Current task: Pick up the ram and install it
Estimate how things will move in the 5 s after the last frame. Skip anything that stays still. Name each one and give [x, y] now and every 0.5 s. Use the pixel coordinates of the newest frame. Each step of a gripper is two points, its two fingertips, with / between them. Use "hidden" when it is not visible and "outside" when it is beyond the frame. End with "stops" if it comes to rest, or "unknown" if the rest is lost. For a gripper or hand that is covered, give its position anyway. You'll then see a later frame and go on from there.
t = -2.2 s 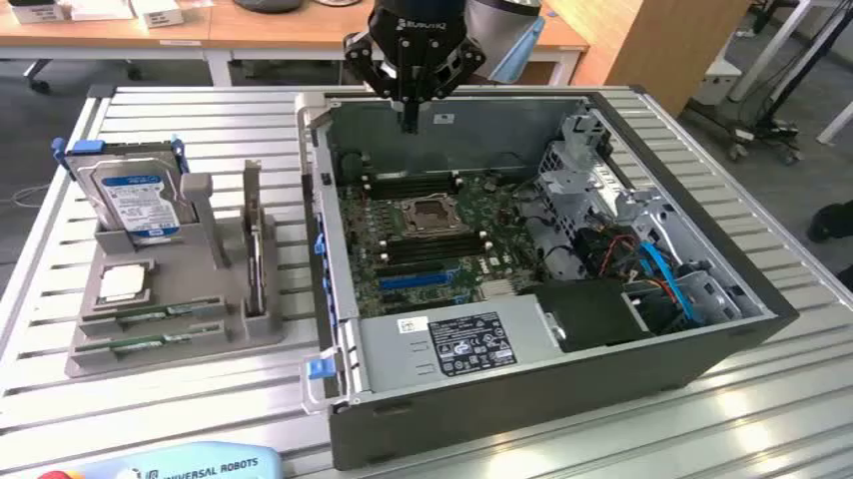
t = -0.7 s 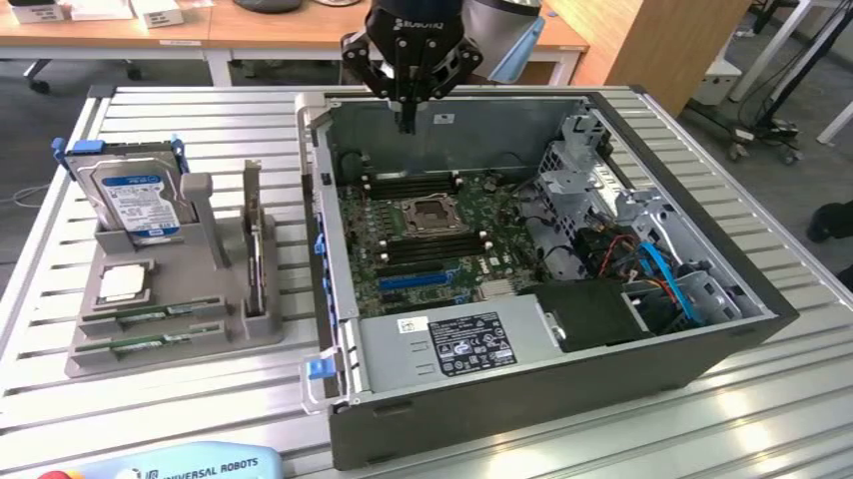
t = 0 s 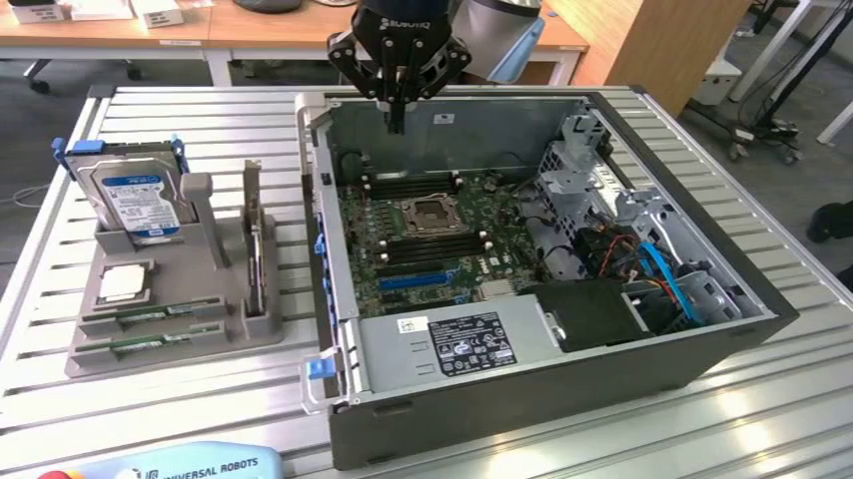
black Robotiq gripper: [392, 133]/[400, 133] [385, 133]/[393, 133] [378, 134]/[386, 134] [369, 134]/[377, 134] [359, 134]/[367, 134] [349, 134]/[357, 134] [337, 135]/[345, 135] [325, 135]/[333, 135] [312, 136]/[320, 136] [299, 137]/[307, 137] [288, 137]/[296, 137]

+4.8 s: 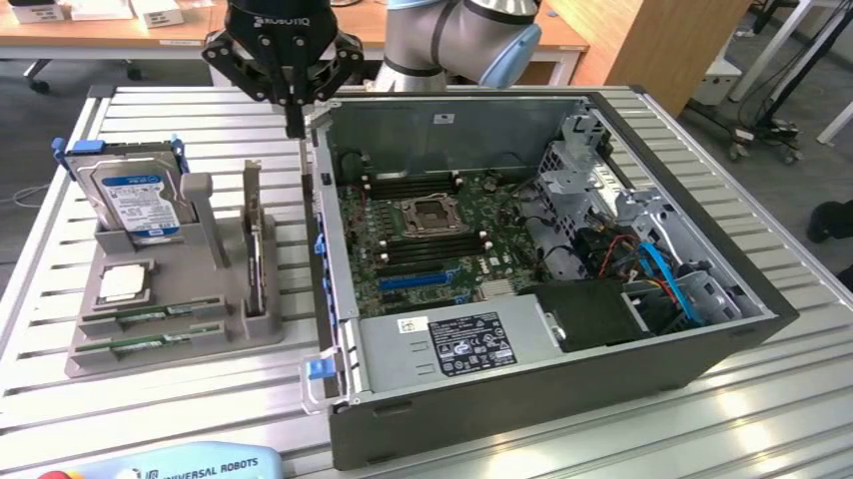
black Robotiq gripper: [292, 137]/[300, 137] [281, 137]/[290, 137] [271, 138]/[279, 138] [260, 138]/[269, 138] [246, 139]/[255, 139] [232, 140]/[241, 140] [220, 141]/[229, 141] [206, 142]/[215, 142] [192, 142]/[201, 142] [177, 143]/[186, 143] [160, 144]/[169, 144]

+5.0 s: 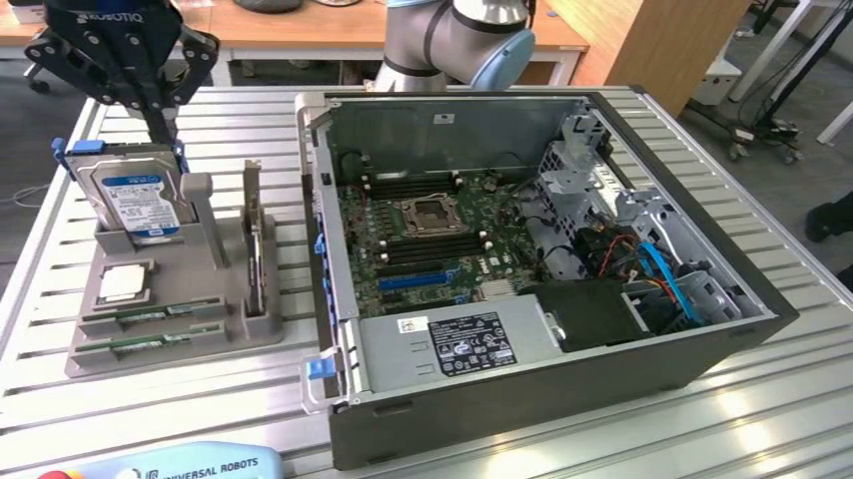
black Robotiq gripper: [160, 144]/[169, 144] [146, 145]/[155, 145] [133, 145]/[142, 145] [123, 145]/[133, 145] [115, 146]/[124, 146] [114, 146]/[123, 146] [113, 147]/[122, 147] [112, 149]/[121, 149] [111, 151]/[120, 151] stops

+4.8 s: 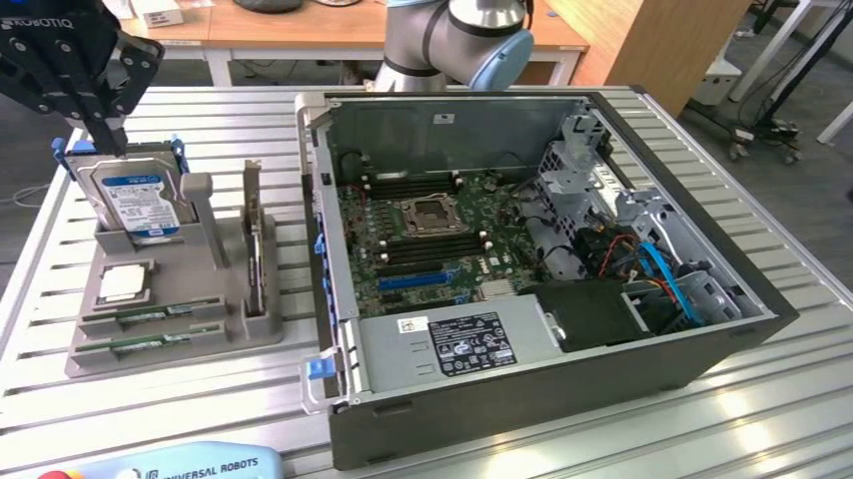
black Robotiq gripper: [108, 156]/[117, 156] [105, 158]/[115, 158] [103, 161]/[113, 161] [101, 164]/[111, 164] [99, 167]/[109, 167] stops

